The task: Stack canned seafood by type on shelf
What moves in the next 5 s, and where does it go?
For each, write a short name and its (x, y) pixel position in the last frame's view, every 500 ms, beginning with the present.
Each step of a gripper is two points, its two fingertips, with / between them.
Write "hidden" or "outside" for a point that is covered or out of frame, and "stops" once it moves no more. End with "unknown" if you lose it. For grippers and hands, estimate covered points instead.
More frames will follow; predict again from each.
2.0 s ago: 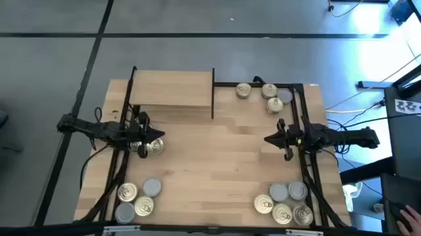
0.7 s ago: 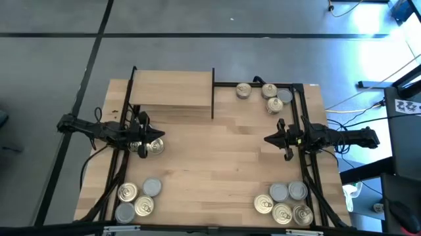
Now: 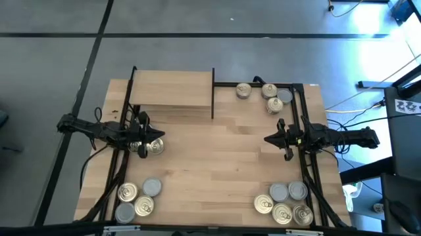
gold pull-tab can with blue label: (274, 106) (274, 106) (274, 106) (274, 106) (274, 106) (274, 106) (274, 106) (274, 106) (270, 108) (260, 113) (247, 124)
robot's right gripper: (264, 140)/(264, 139) (264, 140)/(264, 139) (264, 135)/(264, 135) (264, 134)/(264, 133) (265, 125)/(265, 124) (271, 104)/(271, 103) (274, 99)/(274, 99) (276, 105)/(276, 105) (270, 110)/(270, 110) (263, 113)/(263, 113) (247, 126)/(247, 125)

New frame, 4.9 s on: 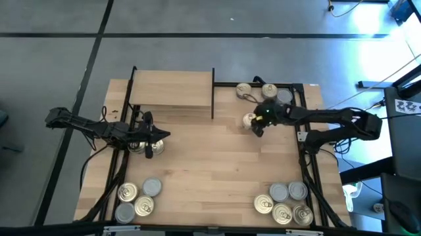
gold pull-tab can with blue label: (250, 121) (234, 133) (223, 140) (221, 143) (218, 145) stops
robot's left gripper: (171, 134)/(171, 134) (174, 136)/(174, 136) (180, 138)/(180, 139) (193, 142)/(193, 143) (206, 147)/(206, 147) (207, 146)/(207, 146) (207, 136)/(209, 145) (207, 135)/(209, 149) (206, 138)/(208, 151) (208, 141)/(209, 154) (210, 140)/(211, 154)
robot's right gripper: (251, 123)/(251, 123) (236, 135)/(236, 134) (226, 143)/(226, 142) (219, 147)/(219, 146) (218, 147)/(218, 146) (229, 141)/(229, 140) (240, 143)/(240, 142) (236, 145)/(236, 142) (229, 151)/(229, 139) stops

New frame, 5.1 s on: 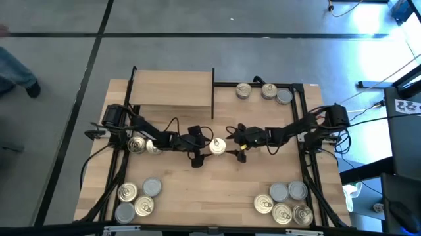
robot's left gripper: (211, 141)/(212, 154) (213, 141)/(214, 155) (208, 139)/(209, 152) (211, 141)/(212, 150) (211, 141)/(212, 146) (208, 142)/(209, 146) stops
robot's right gripper: (225, 152)/(225, 139) (223, 153)/(223, 140) (222, 153)/(223, 140) (222, 153)/(222, 140) (222, 153)/(222, 140) (226, 151)/(226, 138) (227, 155)/(223, 142) (226, 151)/(219, 143) (223, 149)/(216, 143) (218, 148)/(214, 143) (217, 149)/(215, 142)

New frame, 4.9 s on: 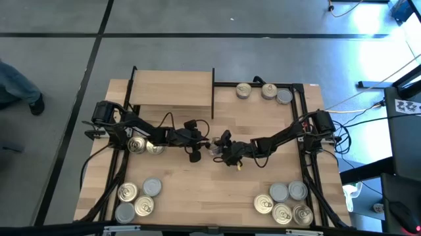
gold pull-tab can with blue label: (215, 147) (216, 145) (216, 144) (216, 144) (214, 145) (213, 147) (207, 125) (201, 103) (201, 91) (203, 81) (204, 77)
robot's left gripper: (208, 142)/(208, 144) (203, 140)/(204, 143) (204, 135)/(204, 146) (207, 138)/(206, 151) (209, 137)/(208, 151) (209, 142)/(208, 150) (204, 130)/(205, 138) (198, 100)/(201, 108) (195, 84)/(197, 91) (199, 78)/(200, 86) (200, 74)/(202, 83)
robot's right gripper: (217, 149)/(214, 143) (217, 147)/(217, 139) (217, 146)/(217, 139) (216, 146)/(216, 139) (212, 149)/(212, 141) (211, 150)/(211, 142) (223, 154)/(223, 138) (232, 160)/(232, 146) stops

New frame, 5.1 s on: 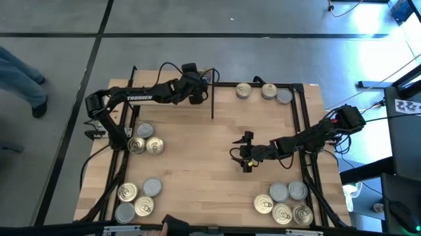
gold pull-tab can: (155, 146) (155, 146) (155, 146) (155, 146) (155, 146) hidden hidden hidden (196, 151) (209, 154) (209, 155)
robot's left gripper: (200, 73)/(202, 83) (202, 76)/(205, 88) (202, 78)/(205, 90) (202, 90)/(205, 103) (177, 122)/(179, 134) (154, 140)/(156, 148) (161, 145)/(163, 150) (178, 149)/(178, 155) (196, 151)/(196, 157) (210, 153)/(210, 158) (204, 150)/(204, 155)

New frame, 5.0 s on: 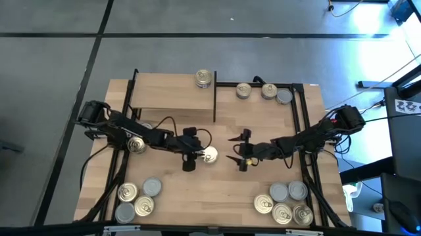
gold pull-tab can: (209, 155) (209, 155) (209, 154) (208, 151) (207, 149) (207, 148) (207, 147) (207, 146) (209, 147) (210, 140) (206, 115)
robot's left gripper: (204, 150)/(204, 155) (203, 151)/(203, 155) (203, 150)/(203, 154) (203, 147)/(203, 150) (201, 145)/(201, 149) (201, 145)/(202, 148) (201, 145)/(202, 148) (201, 144)/(202, 148) (200, 143)/(200, 146) (192, 131)/(193, 135) (193, 133)/(194, 137)
robot's right gripper: (226, 156)/(228, 141) (218, 157)/(219, 142) (217, 163)/(214, 149) (218, 163)/(213, 150) (212, 156)/(208, 146) (215, 153)/(209, 145) (216, 149)/(209, 140) (213, 149)/(209, 144) (213, 150)/(211, 143) (215, 144)/(214, 137) (209, 123)/(209, 114)

